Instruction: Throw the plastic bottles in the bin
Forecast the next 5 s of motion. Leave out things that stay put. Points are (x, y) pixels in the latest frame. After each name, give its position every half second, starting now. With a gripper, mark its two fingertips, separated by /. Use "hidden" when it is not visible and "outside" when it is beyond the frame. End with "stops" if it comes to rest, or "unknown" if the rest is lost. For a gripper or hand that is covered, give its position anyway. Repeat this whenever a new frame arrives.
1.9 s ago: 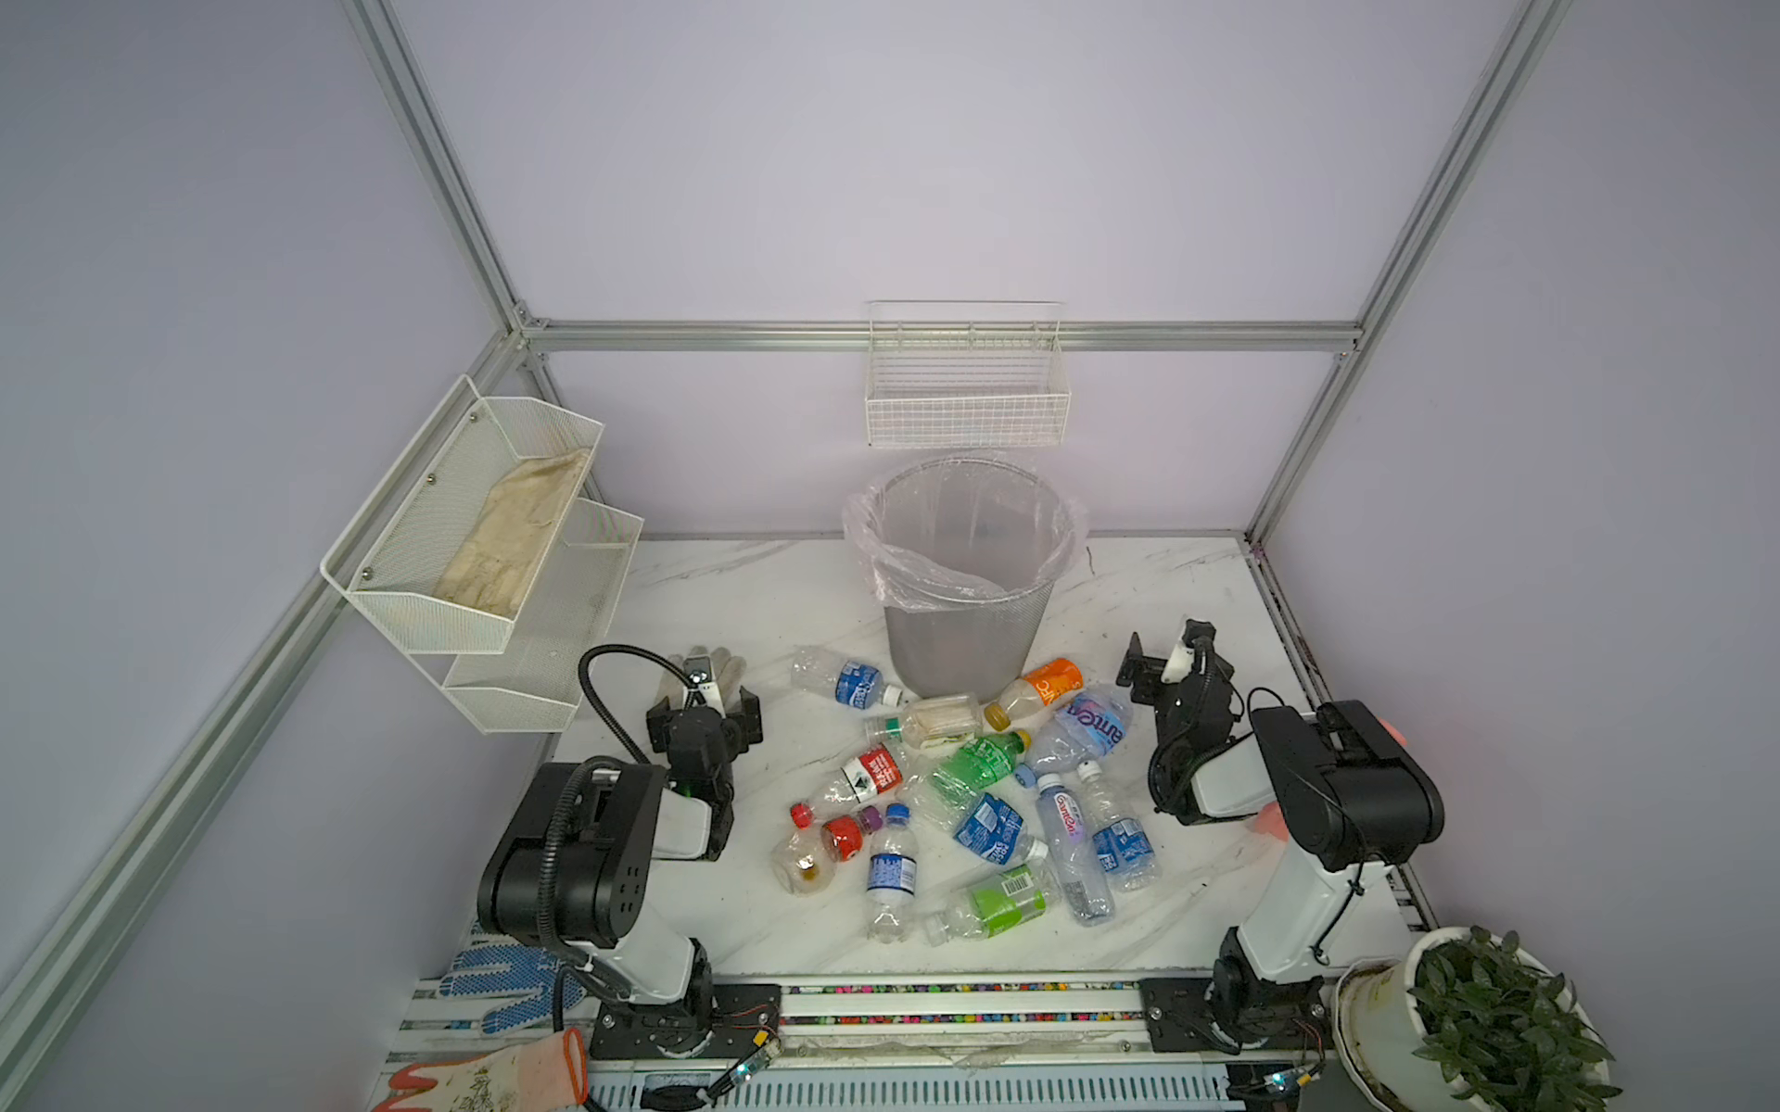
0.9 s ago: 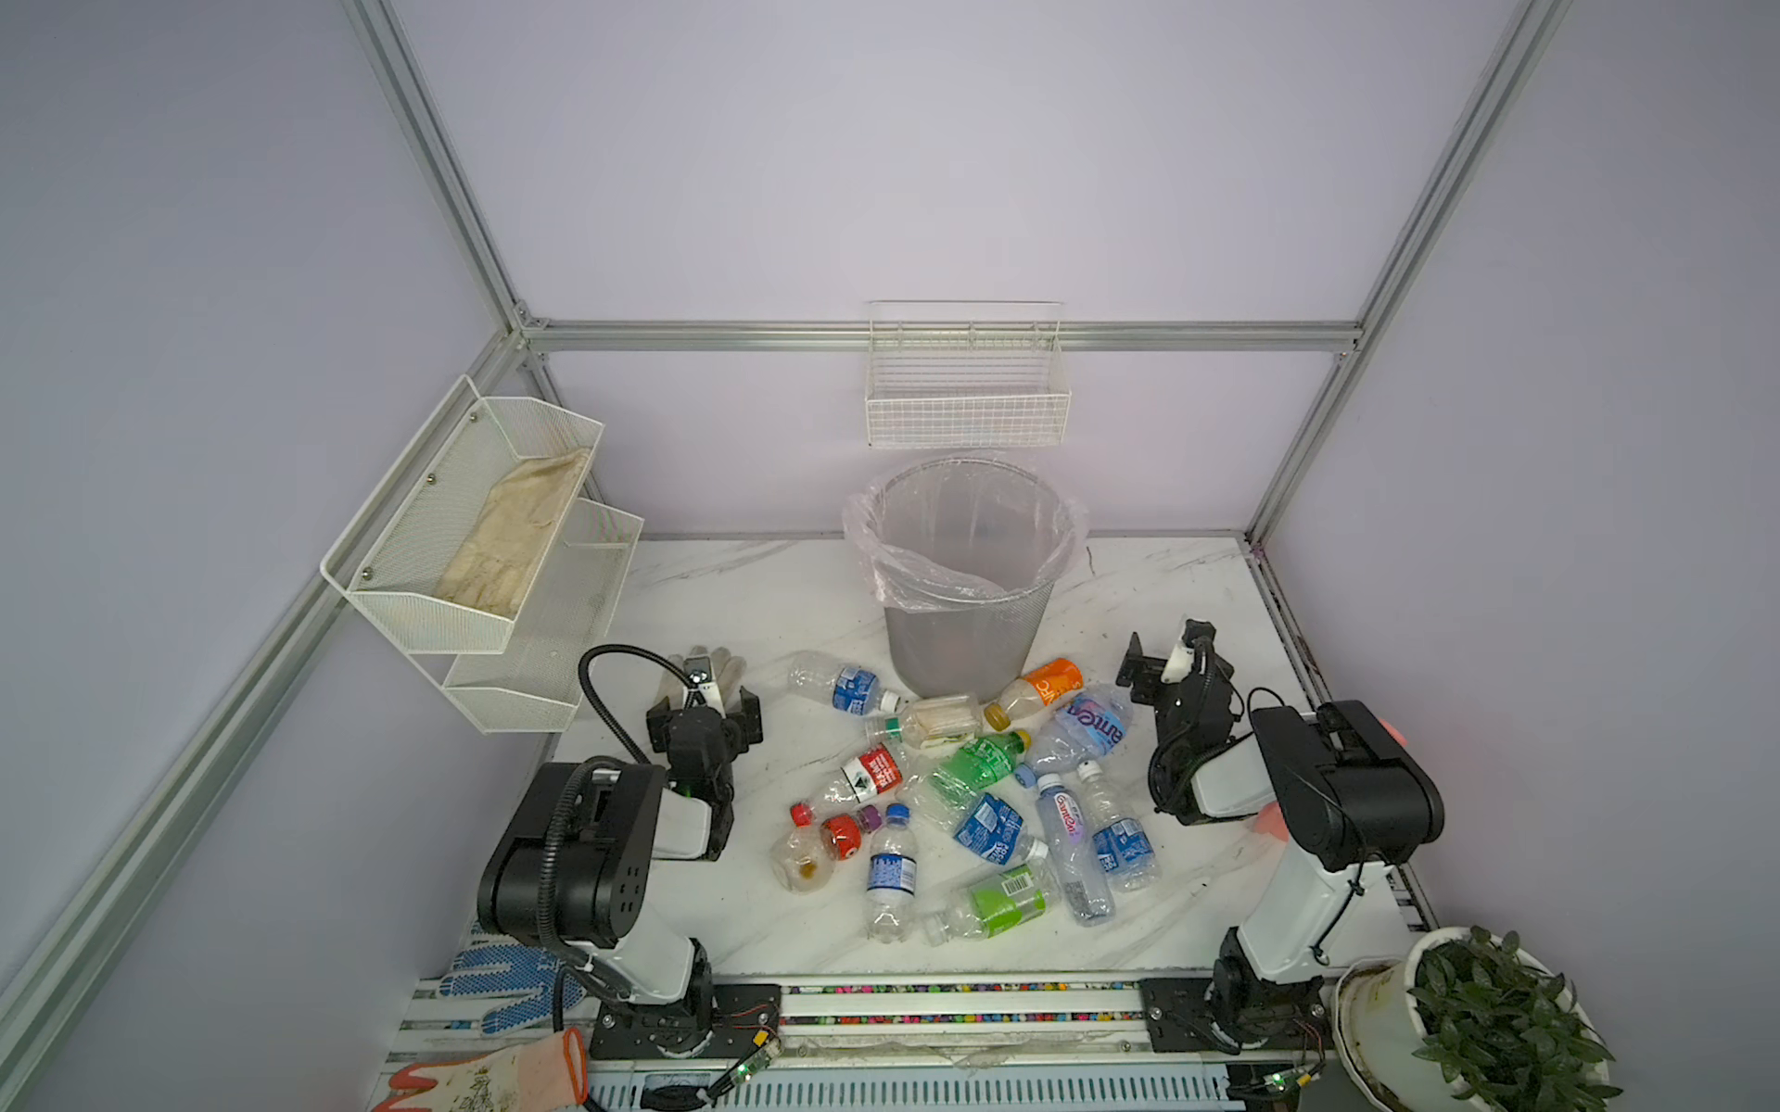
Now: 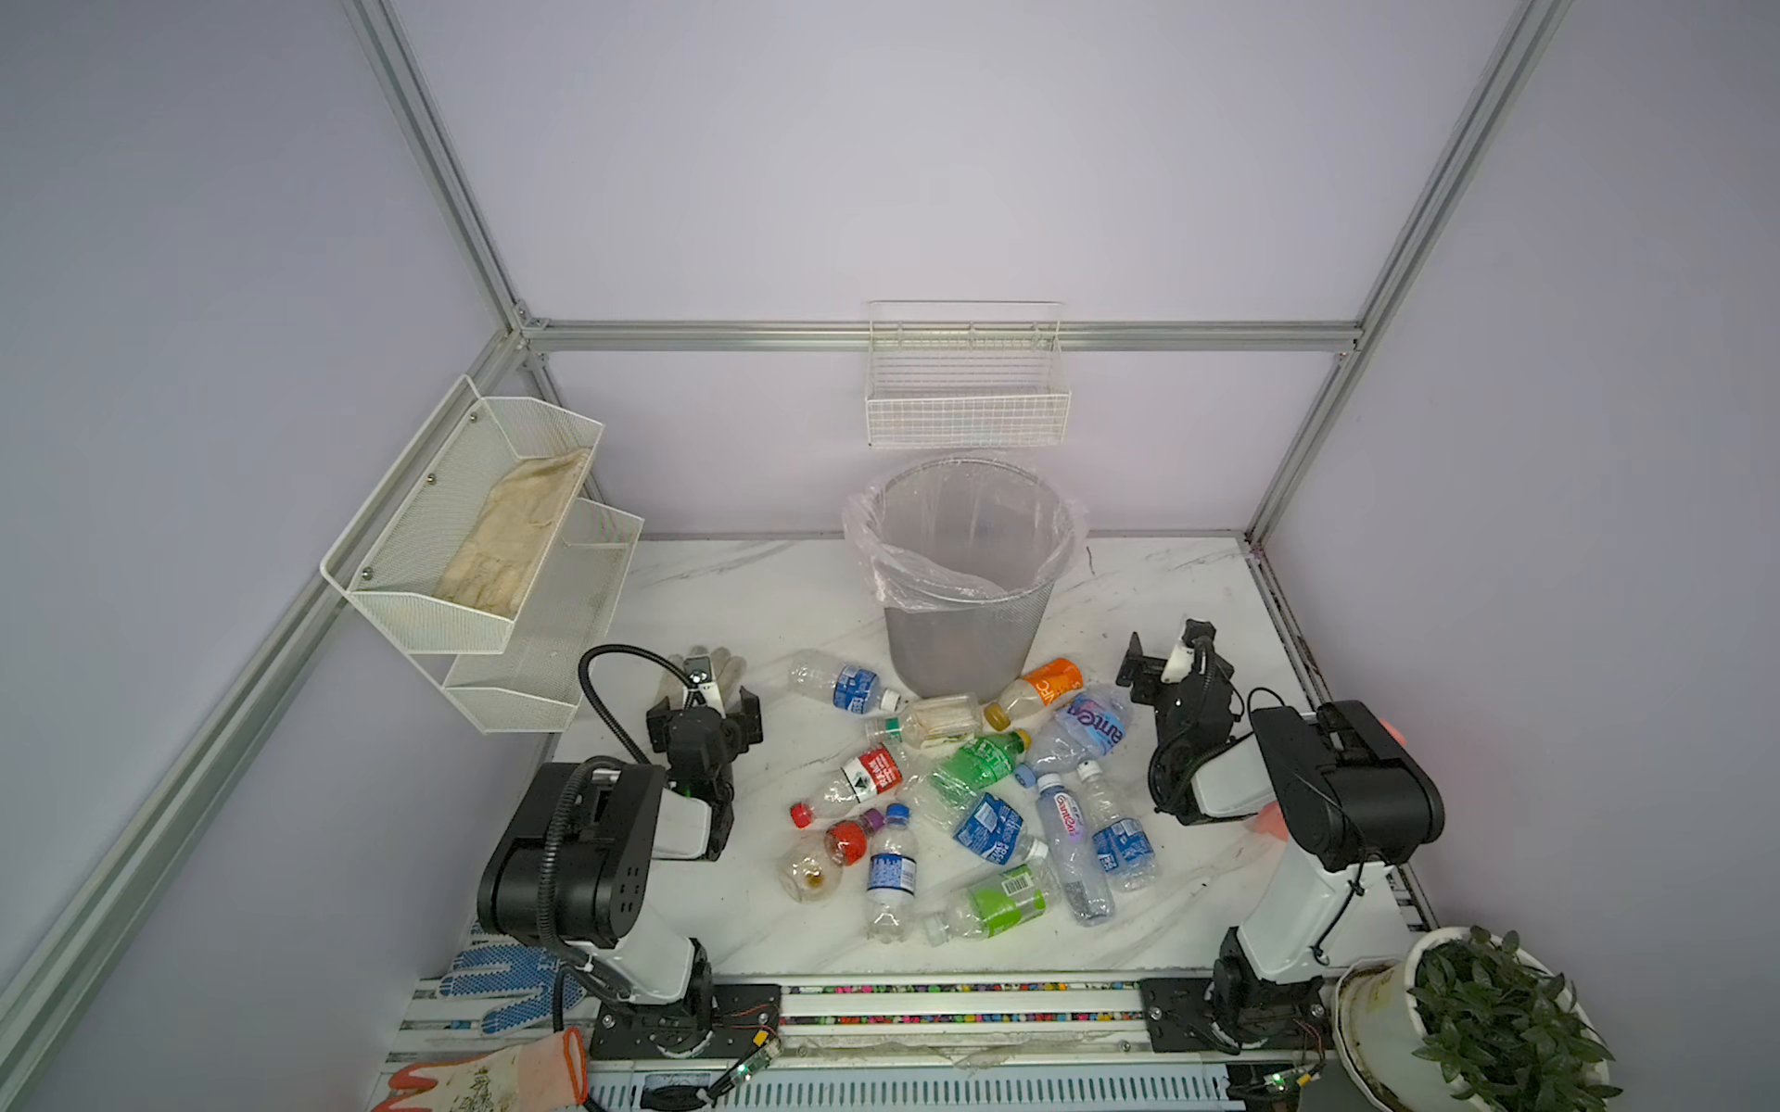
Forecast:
small water bottle with blue label: hidden hidden hidden hidden hidden (670, 812) (670, 812) (667, 817) (692, 823) (737, 828) (738, 717)
robot's left gripper: (670, 698)/(740, 690) (670, 698)/(740, 690) (670, 698)/(740, 690) (669, 698)/(739, 690) (662, 659)/(738, 649) (663, 655)/(747, 641) (599, 777)/(668, 724) (634, 816)/(695, 762) (674, 831)/(735, 782) (711, 832)/(752, 803) (718, 817)/(748, 799)
robot's right gripper: (1136, 636)/(1201, 645) (1136, 636)/(1201, 645) (1136, 636)/(1201, 645) (1136, 635)/(1202, 645) (1190, 519)/(1261, 536) (1081, 620)/(1140, 620) (1060, 640)/(1118, 636) (1063, 639)/(1120, 635) (1071, 634)/(1129, 635) (1085, 630)/(1141, 636) (1088, 631)/(1141, 639)

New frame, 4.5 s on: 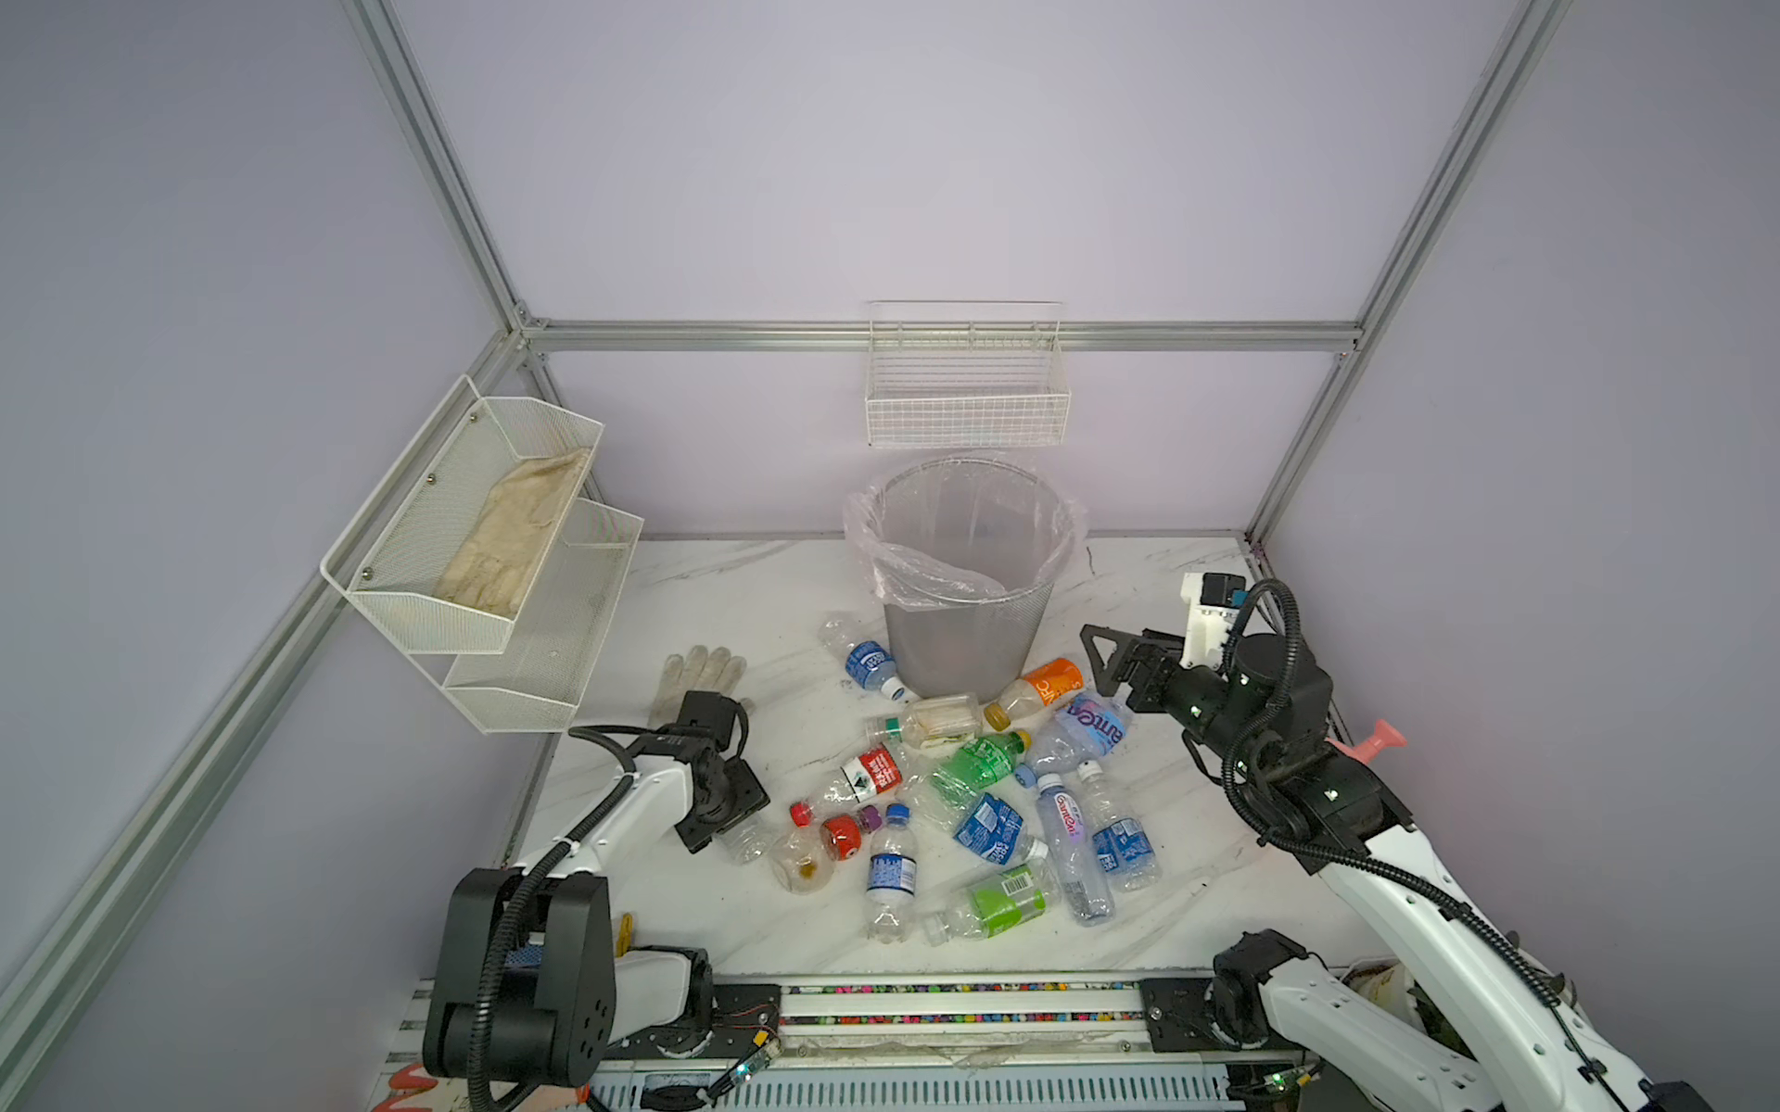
small water bottle with blue label: (737, 828) (738, 717) (740, 606) (830, 505) (917, 460) (974, 549) hidden hidden hidden hidden hidden
robot's left gripper: (711, 832)/(752, 803) (718, 817)/(748, 799) (748, 641)/(783, 629) (817, 479)/(855, 478) (905, 456)/(940, 461) (922, 450)/(1002, 469) (829, 494)/(920, 516) (781, 618)/(862, 630) (782, 696)/(855, 698) (790, 711)/(861, 712) (792, 732)/(860, 732)
robot's right gripper: (1085, 630)/(1141, 636) (1088, 631)/(1141, 639) (1088, 638)/(1141, 649) (1086, 638)/(1138, 651) (1080, 640)/(1133, 653) (1081, 629)/(1137, 643) (1083, 639)/(1141, 653) (1103, 688)/(1155, 708) (1049, 767)/(1094, 775) (1039, 815)/(1082, 821) (1052, 840)/(1096, 846)

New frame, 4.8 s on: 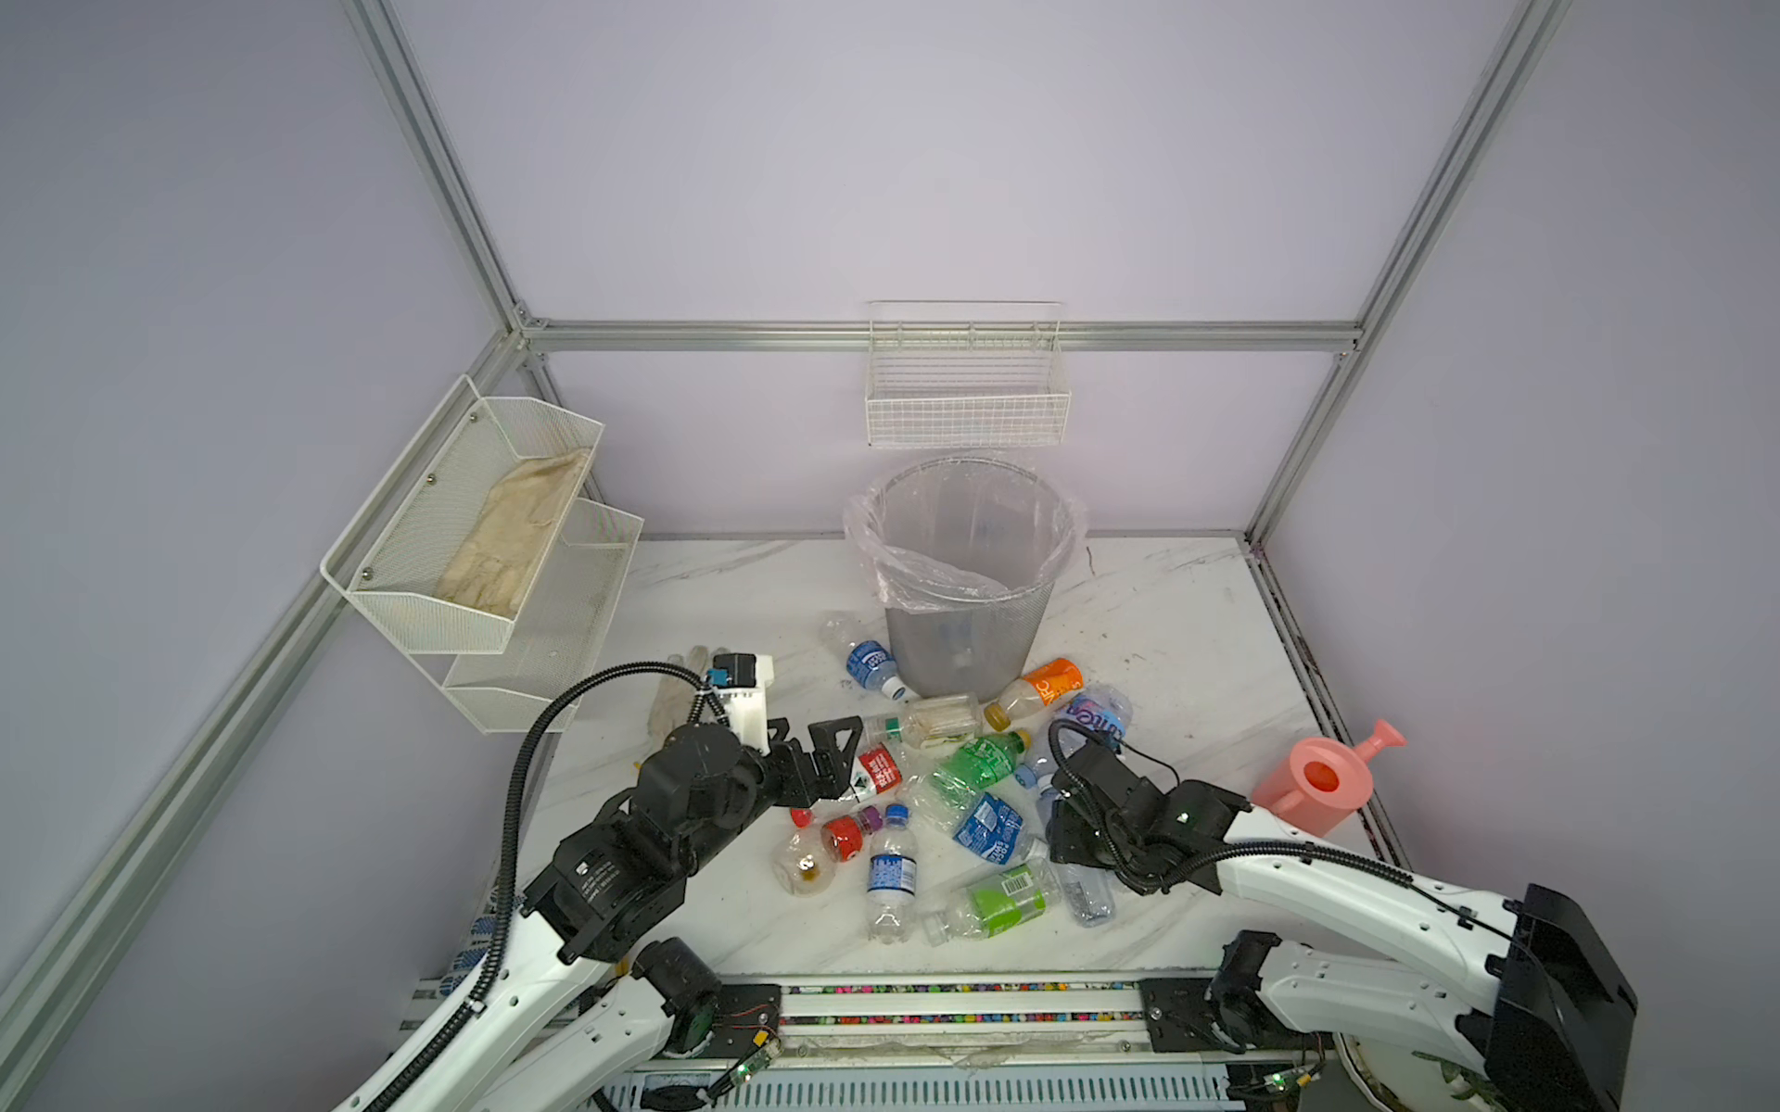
tall clear bottle with red lettering: (1074, 848) (1066, 852) (1063, 835) (1065, 803) (1054, 609) (1042, 545) hidden hidden hidden hidden hidden
robot's left gripper: (791, 723)/(860, 723) (793, 737)/(860, 736) (793, 737)/(860, 737) (803, 726)/(872, 731) (802, 709)/(872, 713) (798, 708)/(867, 711) (796, 712)/(864, 714) (800, 720)/(869, 723) (844, 744)/(913, 766) (904, 790)/(966, 836) (953, 848)/(1008, 908)
robot's right gripper: (1049, 831)/(1092, 838) (1043, 838)/(1084, 843) (1044, 839)/(1084, 842) (1043, 784)/(1069, 788) (1027, 600)/(1054, 601) (1004, 534)/(1032, 532) (973, 481)/(1001, 478) (951, 496)/(1024, 493) (1013, 503)/(1092, 502) (1042, 567)/(1118, 571) (1057, 570)/(1135, 575)

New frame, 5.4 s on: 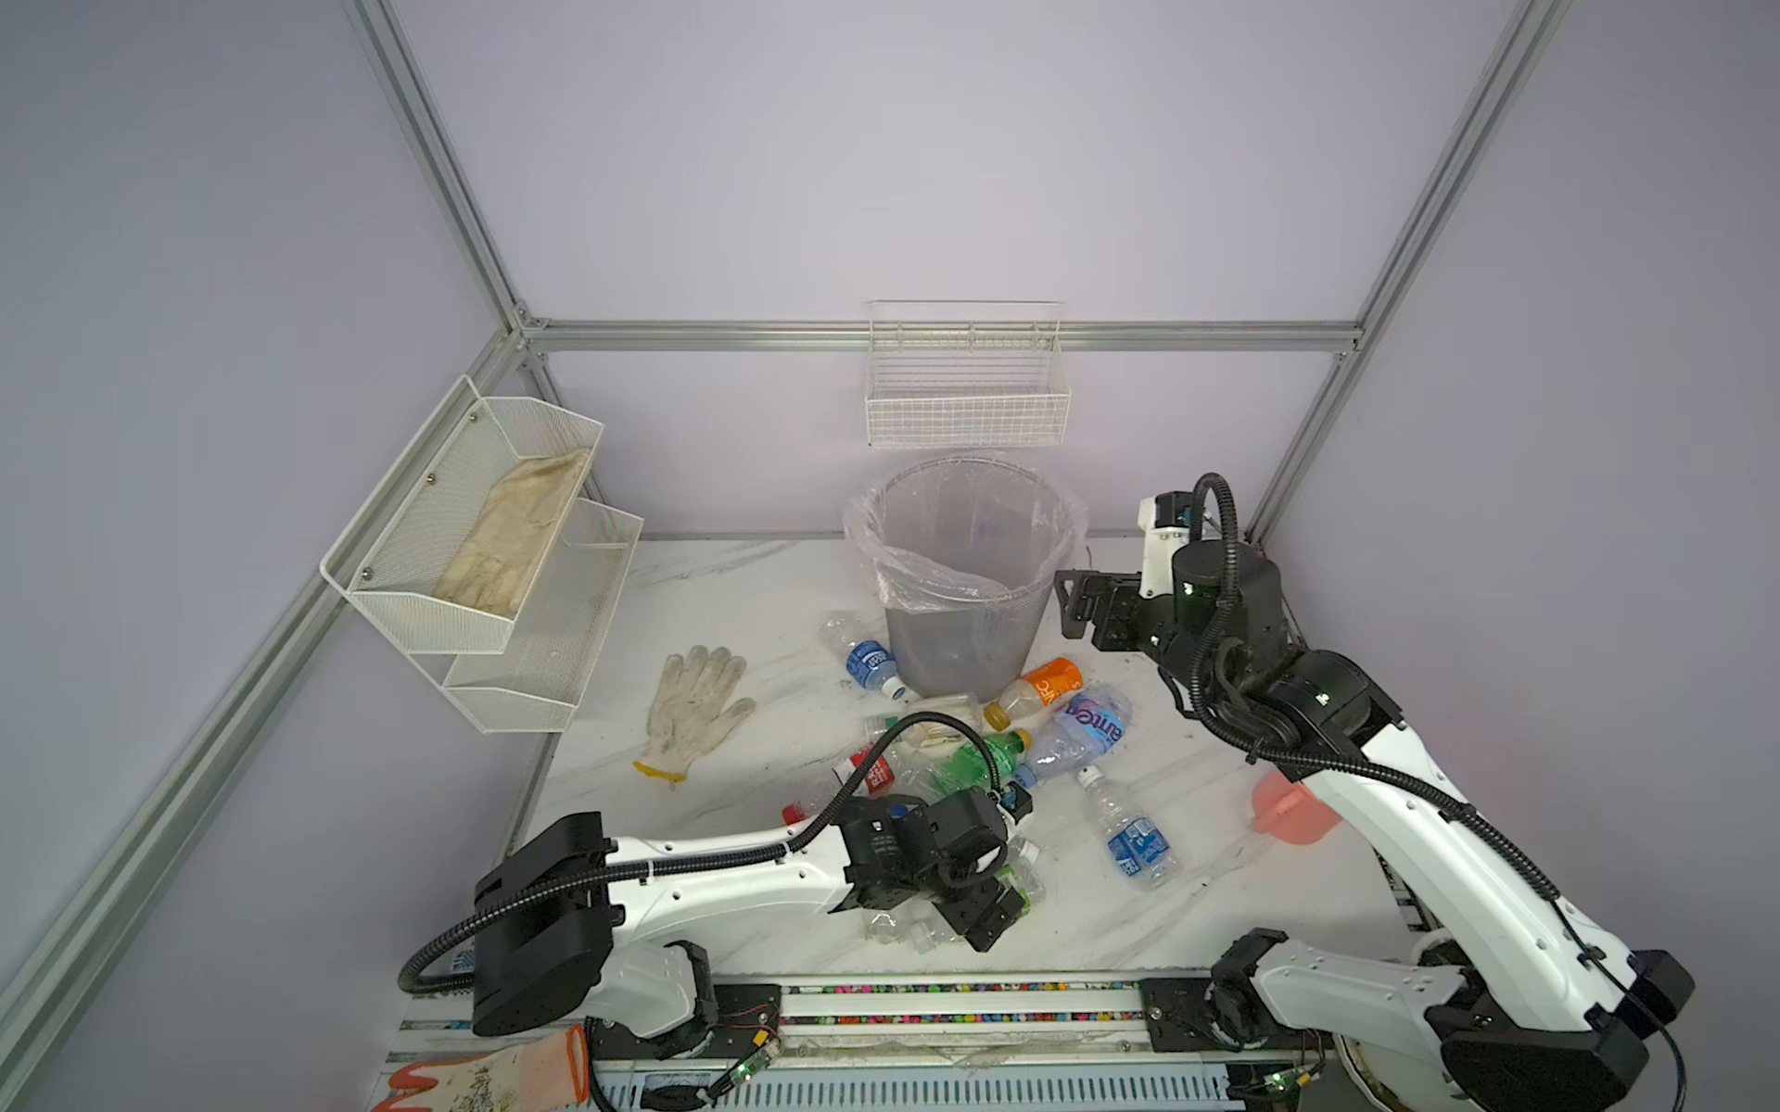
clear bottle with lime green label: (982, 903) (982, 903) (982, 903) (982, 903) (1002, 864) (1030, 810) (995, 650) (894, 543) (900, 505) (950, 492) hidden
robot's left gripper: (964, 858)/(1016, 917) (967, 868)/(1016, 927) (975, 877)/(1016, 929) (985, 893)/(1006, 923) (999, 874)/(1019, 905) (1034, 786)/(1056, 819) (986, 627)/(1018, 653) (877, 518)/(918, 539) (878, 482)/(918, 499) (932, 449)/(966, 461) (926, 437)/(1007, 465)
robot's right gripper: (1057, 577)/(1133, 579) (1061, 584)/(1137, 586) (1060, 589)/(1137, 589) (1065, 589)/(1142, 590) (1084, 581)/(1163, 587) (1128, 573)/(1210, 592) (1113, 597)/(1193, 614) (1085, 627)/(1160, 638) (1082, 629)/(1158, 639) (1096, 627)/(1172, 638) (1107, 624)/(1184, 636)

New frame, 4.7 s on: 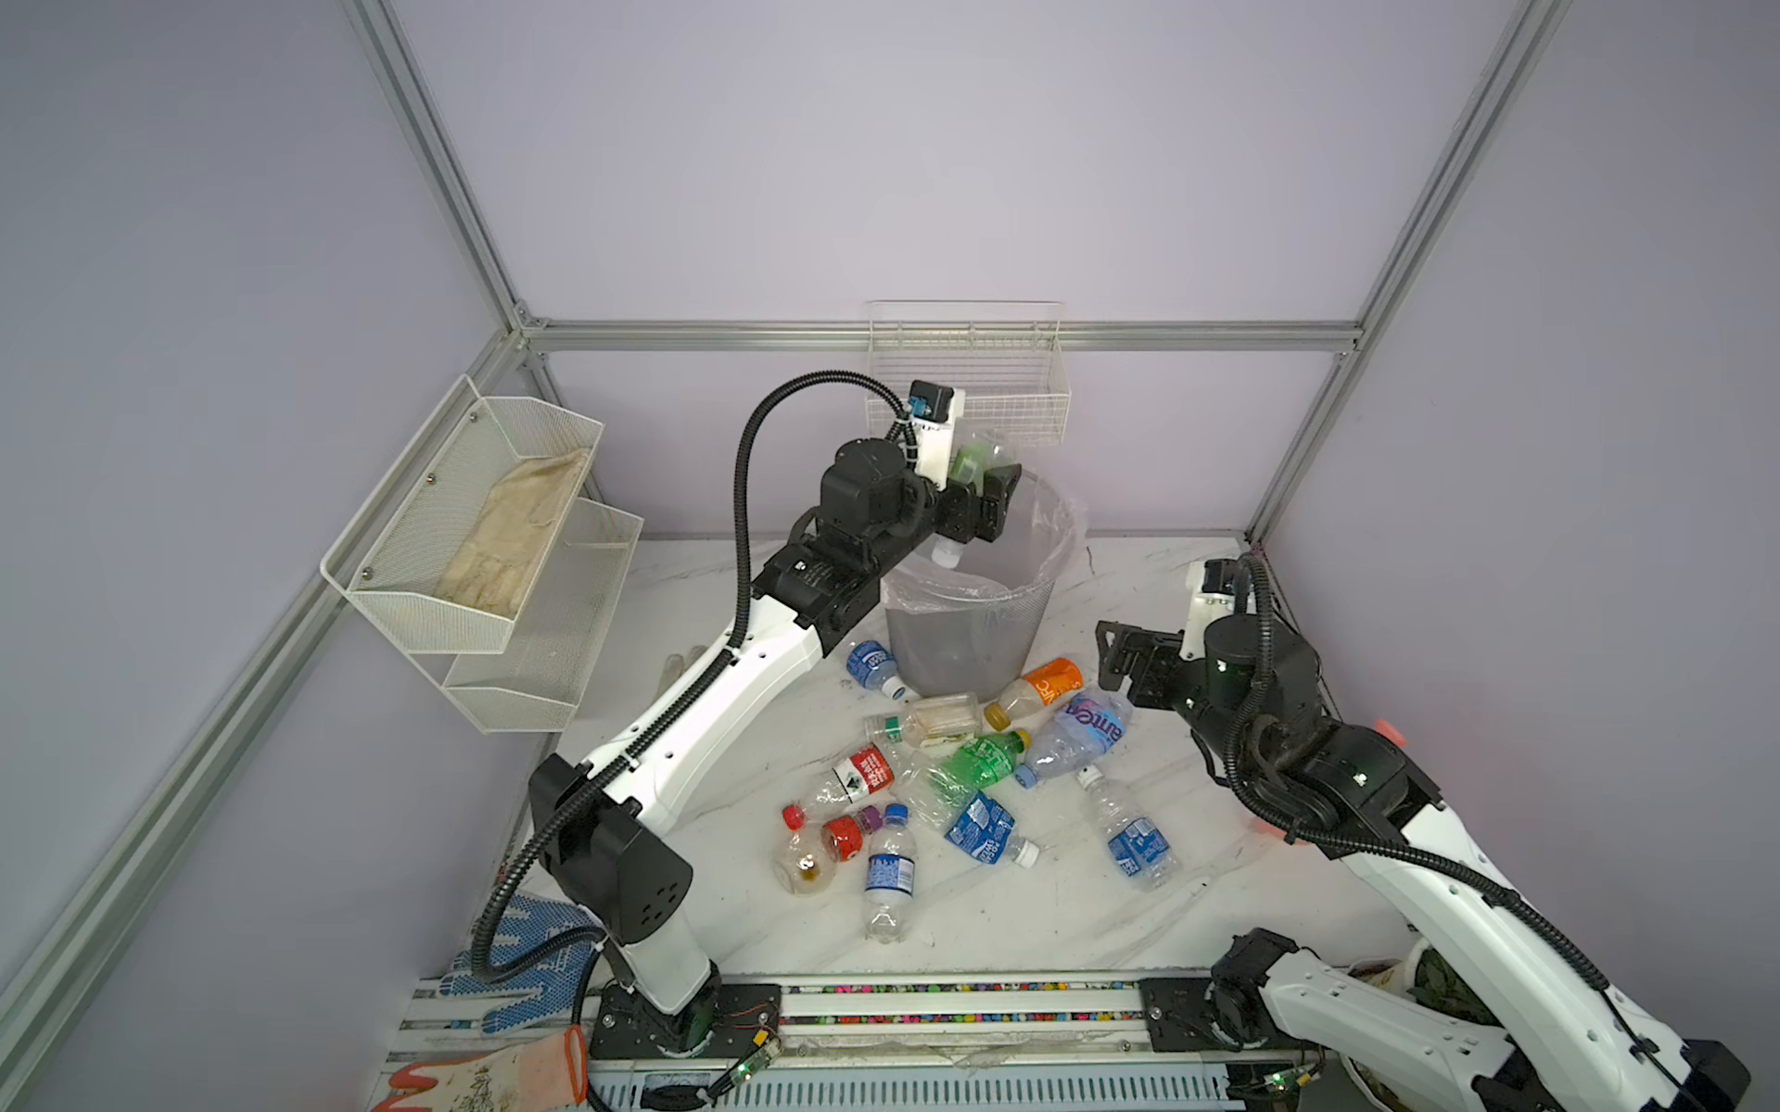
white-capped bottle with blue label: (1126, 828) (1126, 828) (1126, 828) (1126, 828) (1125, 829) (1116, 831) (1107, 834) (1095, 823) (1102, 803) (1110, 748) (1110, 603)
robot's left gripper: (945, 442)/(1018, 468) (864, 409)/(955, 443) (826, 483)/(914, 518) (808, 542)/(892, 574) (801, 587)/(880, 617) (793, 616)/(869, 641) (786, 630)/(862, 652) (783, 637)/(858, 658) (782, 638)/(857, 659) (784, 659)/(856, 676) (788, 677)/(857, 690)
robot's right gripper: (1100, 626)/(1176, 637) (1101, 626)/(1177, 637) (1082, 641)/(1157, 653) (1074, 704)/(1147, 719) (1075, 756)/(1147, 776) (1076, 785)/(1147, 807) (1066, 809)/(1134, 829) (1082, 812)/(1118, 824) (1084, 808)/(1118, 819) (1087, 742)/(1119, 753) (1098, 604)/(1132, 612)

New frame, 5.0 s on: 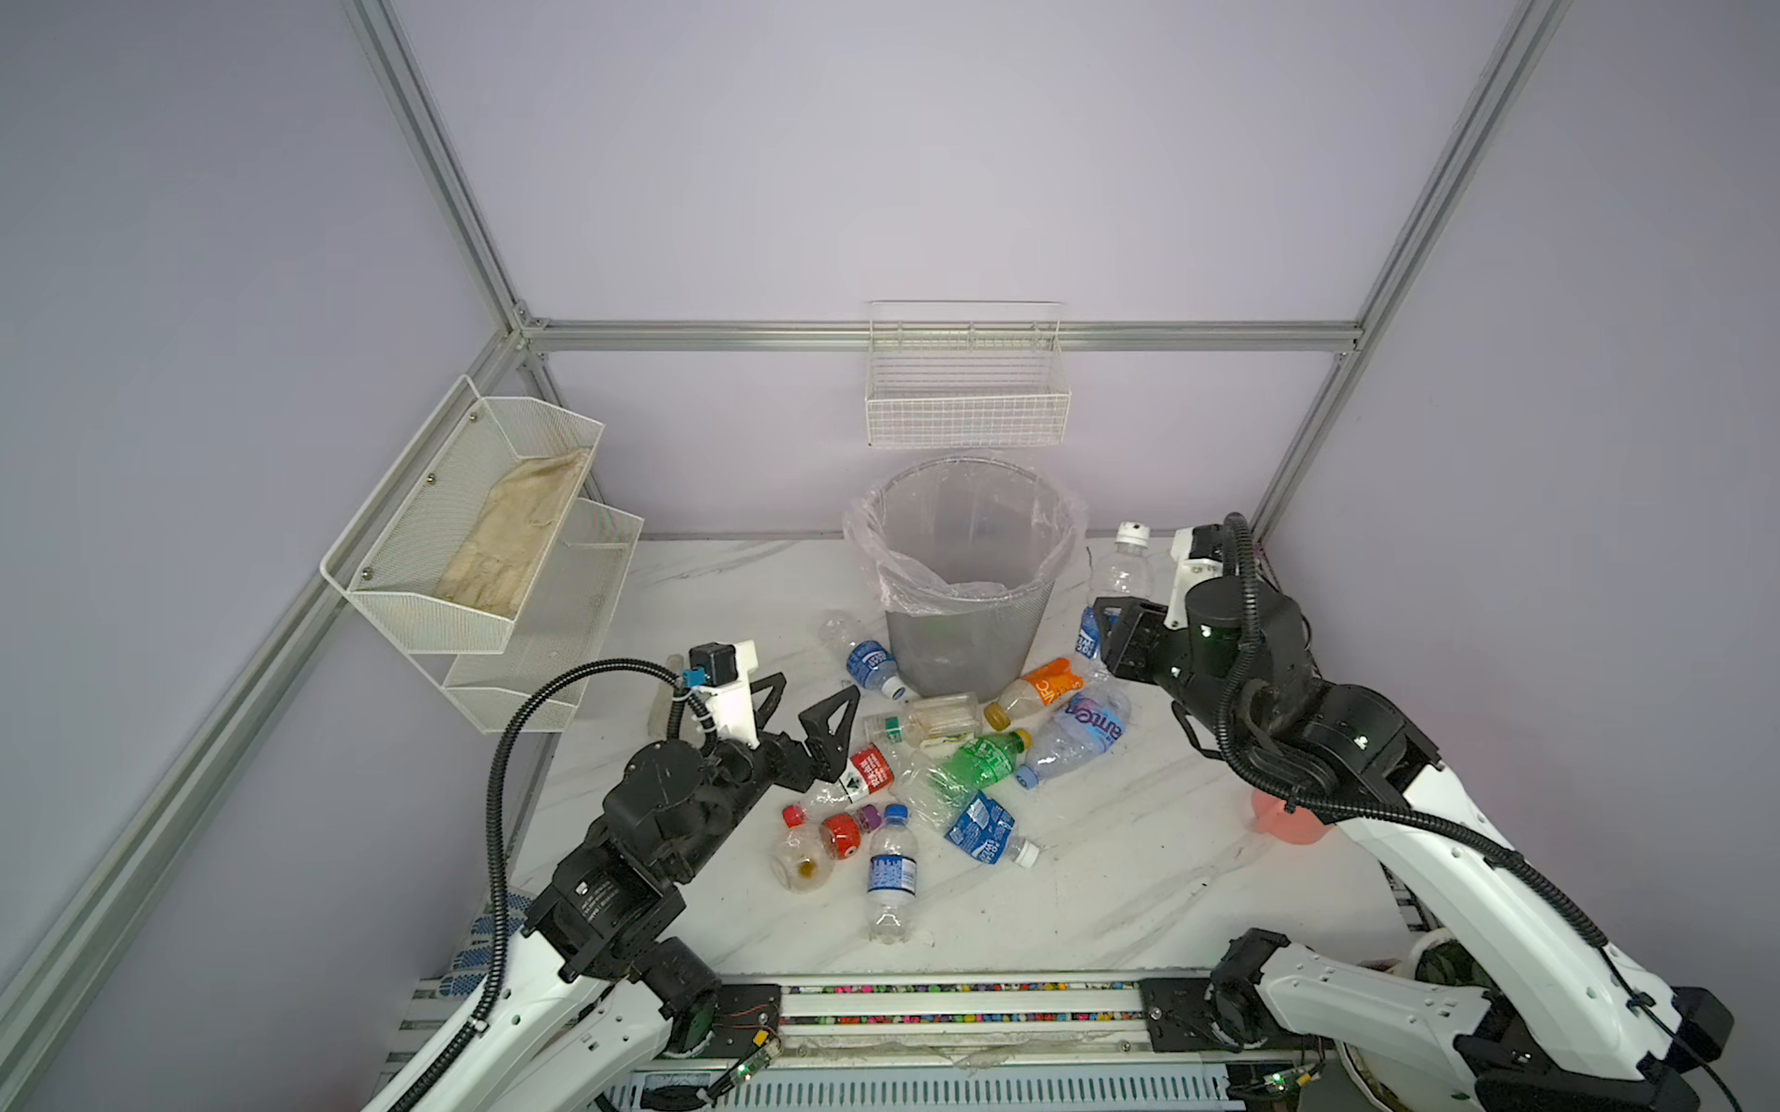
white-capped bottle with blue label: (1110, 603) (1104, 536) (1068, 487) (997, 519) (952, 541) (976, 569) (993, 587) stops
robot's left gripper: (788, 677)/(857, 690) (798, 701)/(867, 714) (806, 711)/(875, 725) (819, 721)/(887, 739) (842, 746)/(912, 770) (851, 772)/(922, 794) (859, 791)/(930, 809) (862, 807)/(932, 819) (865, 826)/(935, 838) (867, 842)/(935, 855) (870, 857)/(934, 870)
robot's right gripper: (1098, 604)/(1132, 612) (1099, 527)/(1132, 533) (1063, 487)/(1095, 492) (967, 480)/(1031, 484) (994, 486)/(1075, 491) (1006, 526)/(1085, 527) (1006, 550)/(1084, 550) (1013, 552)/(1091, 553) (1012, 561)/(1089, 562) (1012, 567)/(1089, 569) (1012, 574)/(1089, 577)

